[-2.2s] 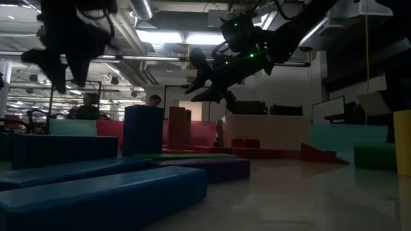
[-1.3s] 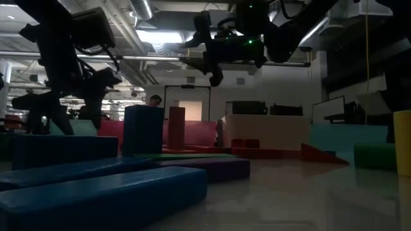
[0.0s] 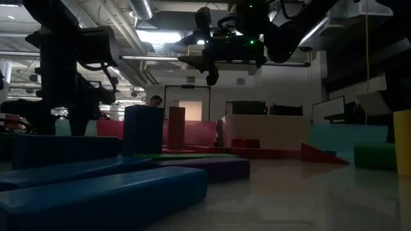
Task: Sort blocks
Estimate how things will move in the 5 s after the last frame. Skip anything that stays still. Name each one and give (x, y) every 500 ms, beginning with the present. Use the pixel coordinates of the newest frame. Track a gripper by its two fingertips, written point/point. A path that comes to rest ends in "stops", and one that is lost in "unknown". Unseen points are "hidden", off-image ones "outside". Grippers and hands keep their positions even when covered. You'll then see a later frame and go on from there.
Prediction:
tall orange block: (177, 128) (177, 128) (177, 128) (177, 128) (177, 128) (177, 128) (177, 128) (177, 128) (176, 127) (177, 110) (196, 59)
small red block: hidden hidden (78, 124) (105, 91) (91, 98) (90, 103) stops
robot's left gripper: (47, 152)/(70, 150) (51, 152)/(60, 151) (90, 122)/(98, 119) (105, 86)/(111, 84) (88, 94)/(97, 95) (87, 112)/(99, 113) (88, 113)/(100, 114) (87, 113)/(100, 114) (87, 113)/(100, 114) (88, 113)/(100, 114) (90, 115)/(102, 116)
robot's right gripper: (176, 44)/(179, 58) (176, 44)/(179, 58) (171, 20)/(170, 37) (165, 1)/(161, 19) (159, 46)/(156, 62) (169, 92)/(170, 99) (179, 108)/(179, 112) (177, 119)/(177, 122) (170, 129)/(170, 131) (167, 105)/(167, 107) (196, 50)/(197, 53)

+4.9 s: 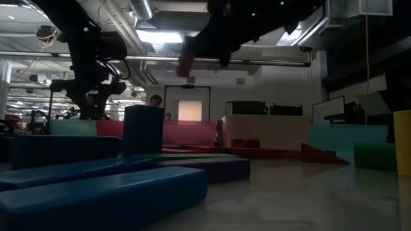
tall orange block: (187, 57) (233, 74) (280, 92) (308, 103) hidden hidden hidden hidden hidden hidden hidden
dark purple block: hidden hidden hidden hidden hidden hidden hidden (172, 55) (197, 56) (223, 73) hidden
robot's left gripper: (89, 115)/(102, 115) (110, 106)/(120, 105) (134, 85)/(139, 77) (110, 91)/(116, 80) (94, 106)/(107, 97) (95, 136)/(111, 130) (98, 153)/(109, 151) (131, 113)/(135, 110) (206, 52)/(207, 48) (231, 80)/(233, 78) (232, 97)/(237, 93)
robot's right gripper: (185, 51)/(185, 54) (253, 72)/(255, 72) (302, 98)/(304, 97) (301, 109)/(305, 106) (301, 110)/(305, 106) (301, 110)/(304, 106) (301, 109)/(304, 105) (297, 84)/(302, 87) (292, 73)/(300, 81) (292, 71)/(302, 80) (300, 69)/(313, 77)

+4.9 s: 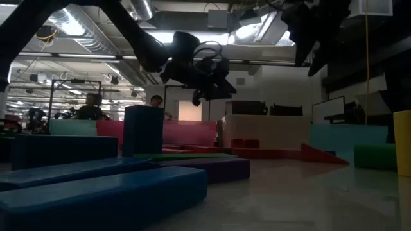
robot's left gripper: (233, 95)/(237, 92) (235, 76)/(240, 69) (225, 69)/(230, 61) (218, 82)/(222, 74) (220, 81)/(224, 73) (201, 59)/(203, 51) (183, 56)/(186, 47) (182, 57)/(184, 47) (179, 57)/(180, 47) stops
robot's right gripper: (297, 68)/(309, 76) (305, 96)/(321, 99) (305, 141)/(323, 139) (310, 153)/(327, 149) (315, 162)/(327, 158) (299, 137)/(308, 136) (287, 113)/(288, 113) (296, 117)/(307, 115) (317, 155)/(329, 152) (321, 157)/(333, 153) (321, 147)/(330, 143)

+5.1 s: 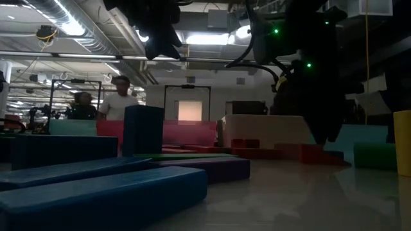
flat blue block: (327, 155) (327, 155) (323, 155) (276, 128) (210, 77) (180, 55) (171, 47) (170, 46) (172, 51) (147, 86) (135, 104)
long red block: (257, 153) (257, 153) (256, 153) (250, 154) stops
robot's left gripper: (178, 57)/(179, 47) (178, 57)/(179, 47) (177, 58)/(178, 47) (173, 55)/(177, 43) (168, 54)/(175, 41) (169, 51)/(177, 37) (174, 48)/(182, 35) (175, 46)/(179, 40) (172, 51)/(174, 48) (144, 82)/(145, 81) (130, 104)/(132, 104)
robot's right gripper: (321, 146)/(331, 142) (314, 159)/(332, 153) (320, 165)/(329, 162) (269, 131)/(278, 132) (198, 73)/(206, 76) (184, 61)/(190, 64) (178, 52)/(184, 55) (177, 49)/(183, 52) (176, 47)/(186, 52) (194, 72)/(206, 82) (224, 110)/(231, 115)

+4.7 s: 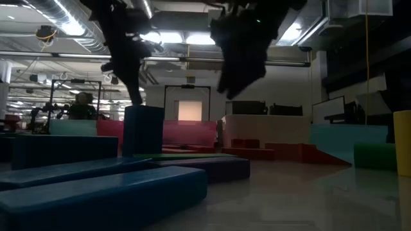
flat blue block: (137, 101) (133, 106) (130, 110) (130, 110) hidden hidden hidden hidden hidden hidden hidden
long red block: (248, 154) (248, 154) (248, 154) (248, 154) (238, 150) (189, 100) (169, 80) (162, 72) (158, 72) (140, 87) (116, 103)
robot's left gripper: (134, 92)/(136, 91) (127, 107)/(131, 107) (127, 107)/(131, 107) (129, 107)/(133, 107) (133, 101)/(138, 95) (137, 77)/(143, 64) (153, 72)/(159, 59) (152, 71)/(158, 58) (155, 68)/(156, 65) (137, 88)/(139, 86) (108, 103)/(110, 102)
robot's right gripper: (220, 94)/(229, 100) (226, 115)/(233, 121) (242, 130)/(248, 136) (250, 161)/(254, 160) (236, 151)/(238, 152) (188, 102)/(192, 103) (165, 80)/(170, 83) (157, 72)/(161, 74) (156, 72)/(165, 76) (162, 79)/(174, 86) (180, 92)/(190, 97)

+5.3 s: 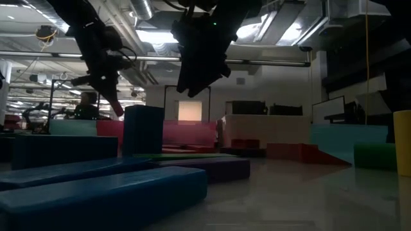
long red block: (114, 103) (110, 104) (101, 127) hidden hidden hidden hidden hidden hidden hidden hidden
robot's left gripper: (112, 101)/(114, 101) (108, 102)/(111, 102) (96, 104)/(102, 104) (105, 106)/(114, 103) (122, 96)/(124, 89) (142, 86)/(133, 81) (147, 115)/(133, 116) (147, 146)/(131, 148) (153, 140)/(138, 142) (158, 141)/(144, 144) (147, 147)/(132, 149)
robot's right gripper: (180, 92)/(190, 97) (189, 98)/(199, 101) (203, 104)/(210, 105) (218, 109)/(223, 109) (217, 108)/(224, 109) (215, 108)/(225, 110) (226, 107)/(237, 112) stops

